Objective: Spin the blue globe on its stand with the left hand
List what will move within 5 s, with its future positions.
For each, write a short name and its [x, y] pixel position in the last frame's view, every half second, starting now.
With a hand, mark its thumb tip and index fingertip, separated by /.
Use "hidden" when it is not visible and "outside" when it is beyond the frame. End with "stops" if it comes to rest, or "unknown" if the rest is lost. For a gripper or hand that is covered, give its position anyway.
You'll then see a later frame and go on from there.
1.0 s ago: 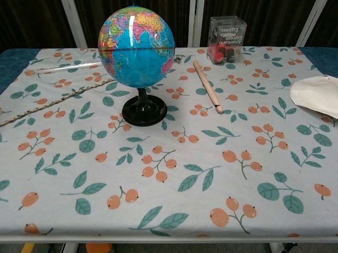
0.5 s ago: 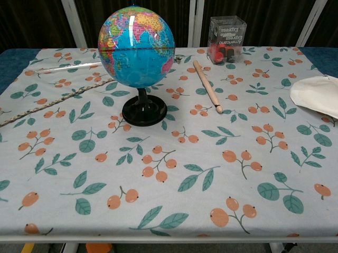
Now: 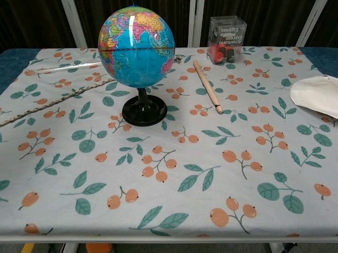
left robot hand: outside [85, 90]/[125, 9] [105, 90]/[142, 16] [97, 87]/[129, 15] [81, 79]/[110, 8] [100, 82]/[132, 4] [113, 88]/[151, 13] [108, 90]/[145, 18] [94, 88]/[127, 19] [53, 84]/[78, 17] [12, 82]/[24, 8]

